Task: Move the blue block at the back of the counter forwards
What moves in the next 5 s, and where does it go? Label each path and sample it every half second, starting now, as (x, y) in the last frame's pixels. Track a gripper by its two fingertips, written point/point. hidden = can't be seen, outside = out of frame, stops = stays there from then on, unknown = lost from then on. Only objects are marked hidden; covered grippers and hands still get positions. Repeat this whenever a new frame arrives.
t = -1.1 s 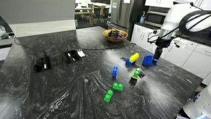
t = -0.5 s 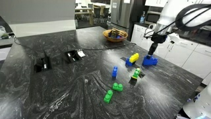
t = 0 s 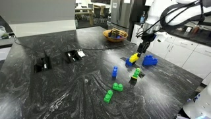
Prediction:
gripper: (143, 52)/(139, 56) (143, 53)/(139, 57) (134, 60)/(126, 64) (127, 61)/(117, 64) (127, 61)/(117, 64) (123, 65)/(112, 67) (123, 65)/(111, 66) (122, 66)/(111, 67) (121, 69)/(110, 69) (120, 70)/(110, 70) (119, 71)/(113, 71)

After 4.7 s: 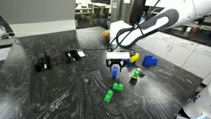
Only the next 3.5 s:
small blue block: (115, 72) (115, 69) (116, 67) (117, 65) (125, 71) (136, 83) (145, 88) (148, 93)
gripper: (120, 71)/(111, 71) (118, 71)/(114, 71) (117, 67)/(113, 67) (119, 64)/(115, 64) (128, 70)/(125, 72) (139, 81)/(138, 84) (146, 85)/(148, 89) (149, 90)/(152, 94)

